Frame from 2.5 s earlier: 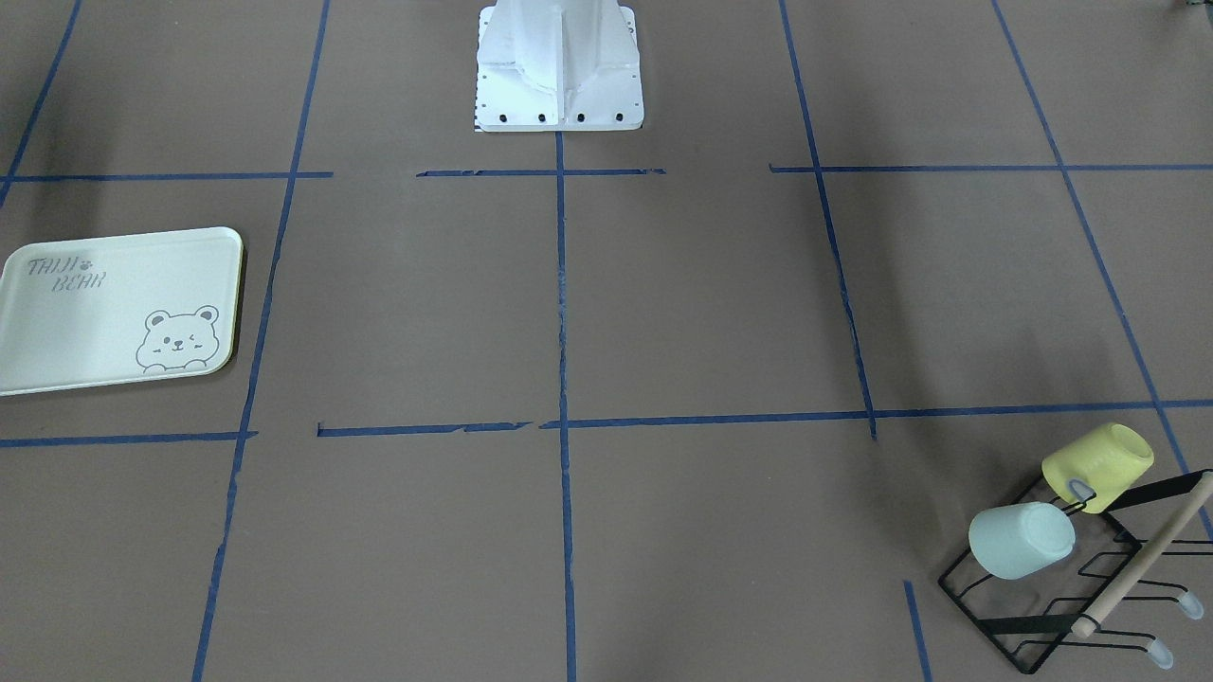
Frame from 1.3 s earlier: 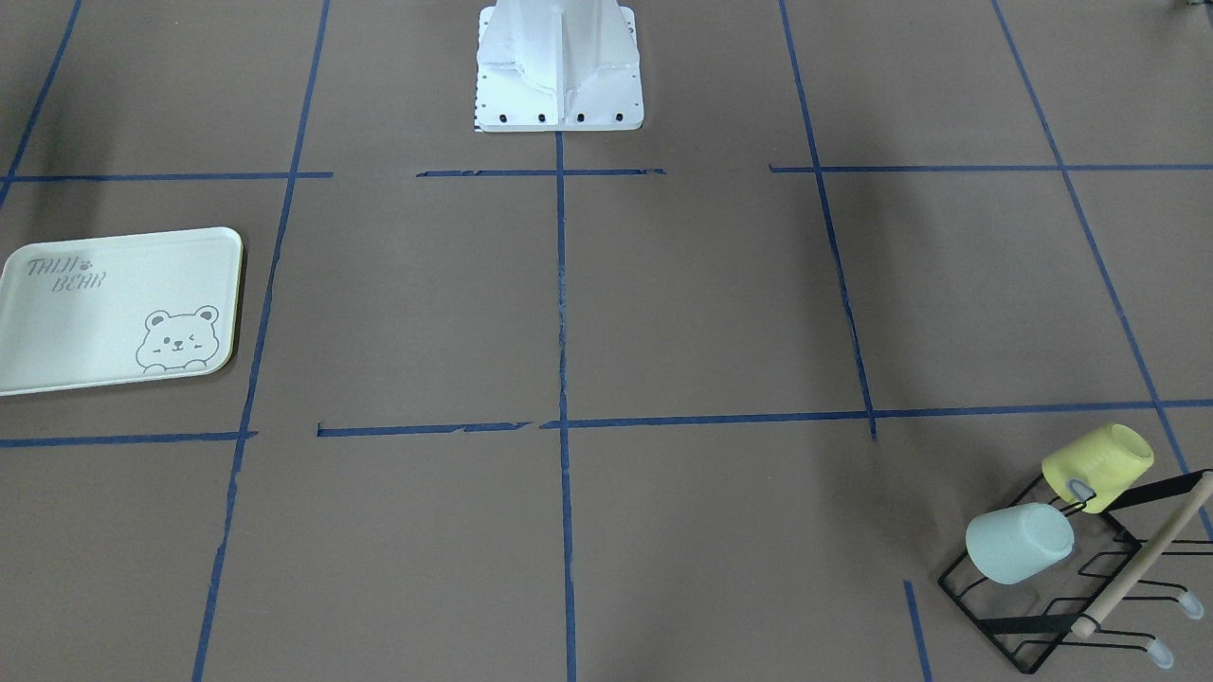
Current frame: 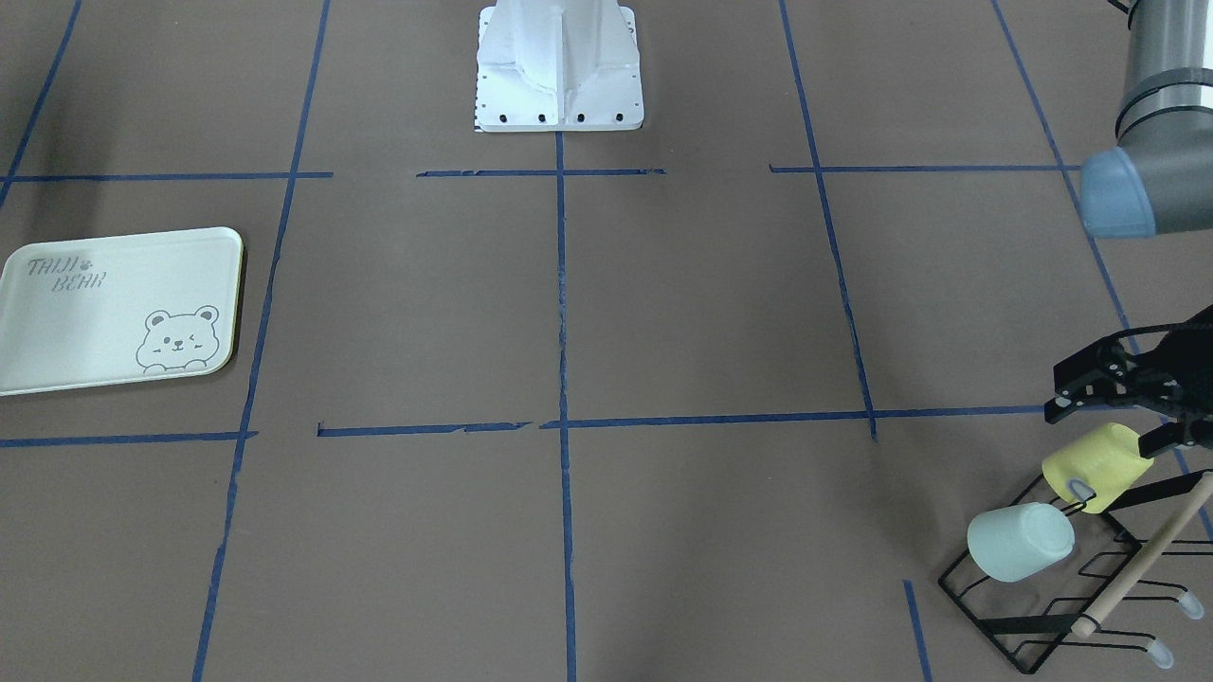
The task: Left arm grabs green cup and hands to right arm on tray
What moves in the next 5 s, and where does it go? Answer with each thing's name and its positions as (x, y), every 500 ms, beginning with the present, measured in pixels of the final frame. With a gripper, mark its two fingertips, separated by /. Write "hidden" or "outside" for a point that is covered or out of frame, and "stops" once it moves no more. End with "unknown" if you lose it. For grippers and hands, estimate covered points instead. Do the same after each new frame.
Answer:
pale green cup: (1020, 542) (1020, 542) (1020, 542) (1020, 542) (1031, 545) (1060, 553) (1069, 495) (1029, 420) (908, 367) (791, 300) (682, 212)
robot's left gripper: (1137, 447)/(1050, 415) (1102, 498)/(1012, 471) (1088, 534)/(1000, 509) (1081, 544)/(994, 520) (1063, 543)/(994, 525) (1096, 549)/(1032, 534) (1133, 488)/(1062, 474) (1080, 406)/(1011, 403) (948, 365)/(896, 366) (824, 281)/(779, 278) (720, 201)/(681, 191)
robot's right gripper: outside outside outside outside outside outside outside outside outside (31, 255)/outside (179, 234)/(144, 267)

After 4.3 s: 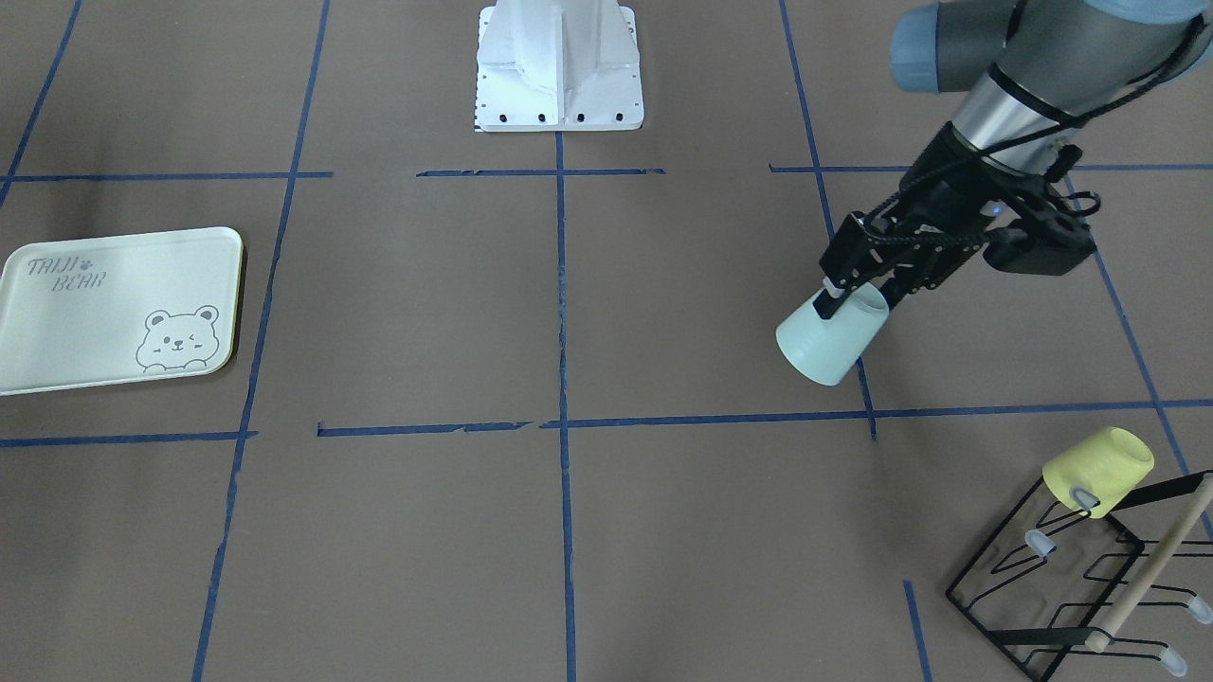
pale green cup: (832, 333) (723, 245) (653, 178) (608, 124) (582, 92) (566, 71) (551, 52) (546, 48) (541, 44) stops
robot's left gripper: (874, 318)/(827, 318) (755, 227)/(713, 219) (683, 169)/(646, 153) (641, 123)/(609, 98) (611, 109)/(589, 74) (586, 83)/(567, 43) (562, 48)/(550, 3) (560, 56)/(550, 13) stops
robot's right gripper: outside (128, 254)/(85, 280) (240, 184)/(216, 228) (335, 103)/(330, 166) (391, 43)/(396, 113) (442, 13)/(446, 85) outside/(465, 69) outside/(470, 63) outside/(495, 57) outside/(509, 57) outside/(516, 59)

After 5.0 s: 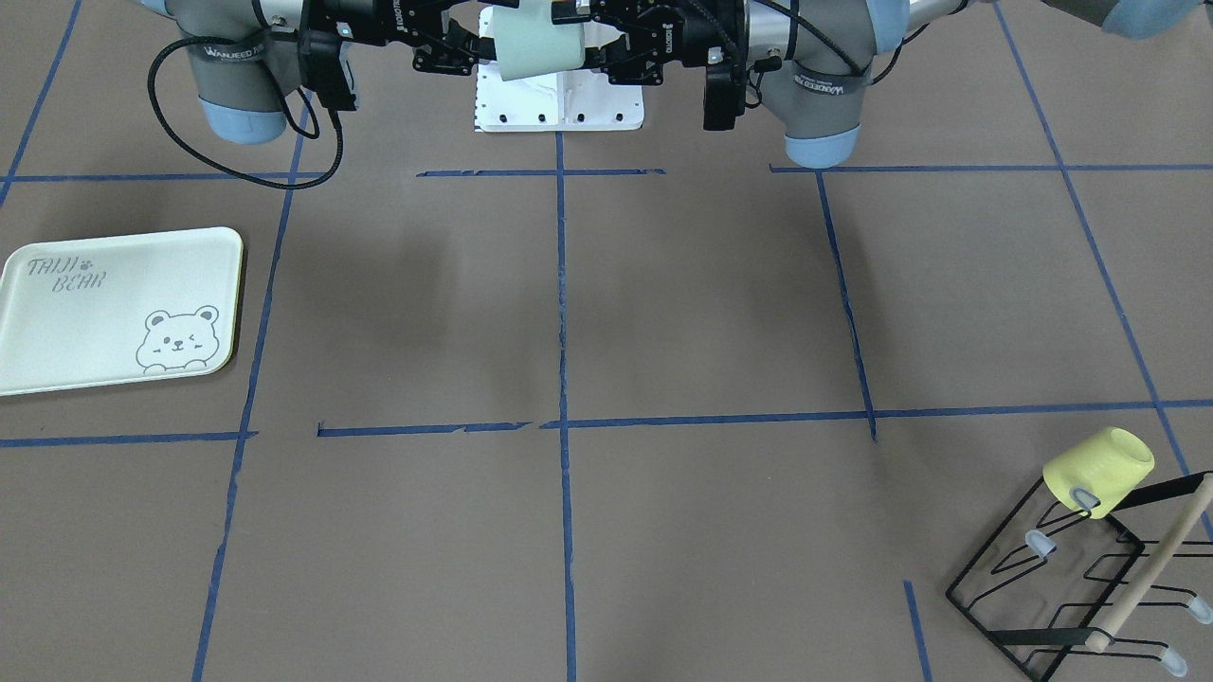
pale green cup: (538, 40) (538, 40) (538, 41) (538, 42) (536, 43) (533, 44) (523, 85) (442, 150) (353, 213) (259, 243) (162, 255)
robot's left gripper: (561, 60)/(551, 19) (562, 61)/(552, 19) (562, 61)/(552, 19) (561, 62)/(551, 19) (568, 68)/(556, 14) (586, 131)/(573, 86) (658, 260)/(638, 234) (777, 352)/(732, 348) (927, 367)/(868, 364) (1110, 331)/(1030, 317) outside/(1169, 256)
robot's right gripper: outside/(516, 59) (530, 12)/(528, 45) (533, 15)/(531, 38) (533, 23)/(533, 28) (532, 24)/(532, 28) (531, 22)/(531, 25) (524, 63)/(524, 66) (492, 156)/(490, 158) (406, 227)/(403, 227) (250, 235)/(246, 236) (88, 247)/(84, 248)

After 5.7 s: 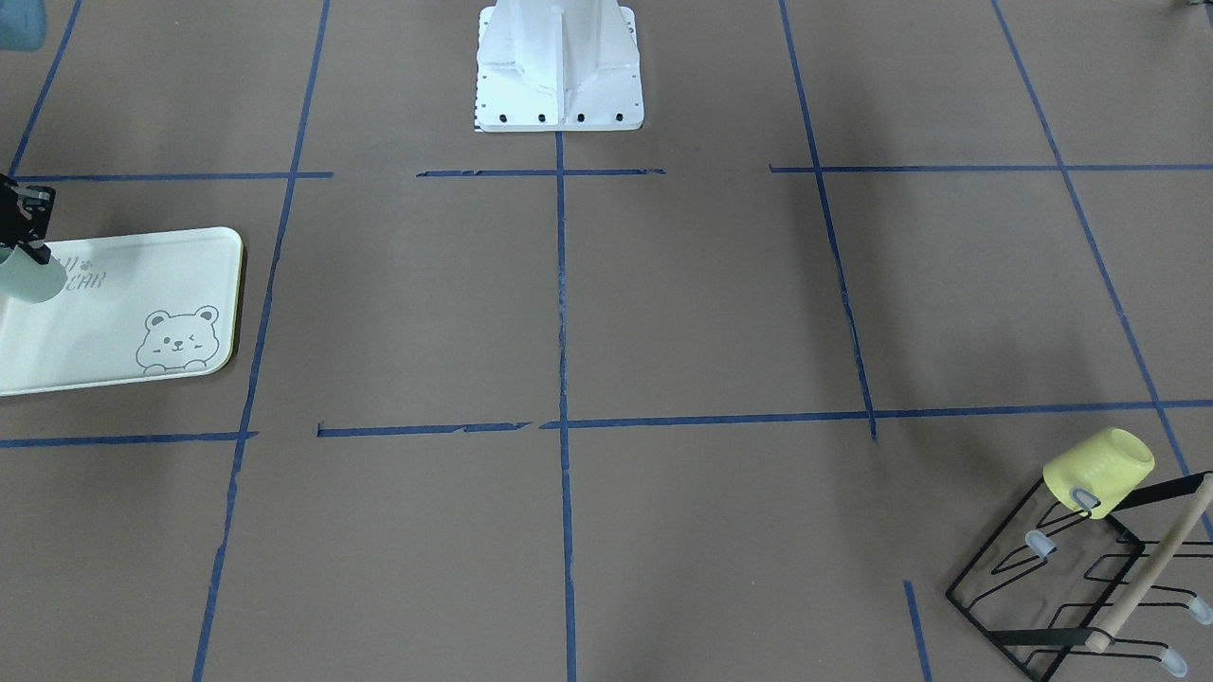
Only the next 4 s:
pale green cup: (27, 273) (46, 282) (65, 290) (75, 290) (85, 290) stops
robot's right gripper: (50, 267)/(47, 268) (70, 286)/(66, 286) (103, 291)/(100, 291) (120, 290)/(106, 291) (132, 272)/(66, 279) outside outside stops

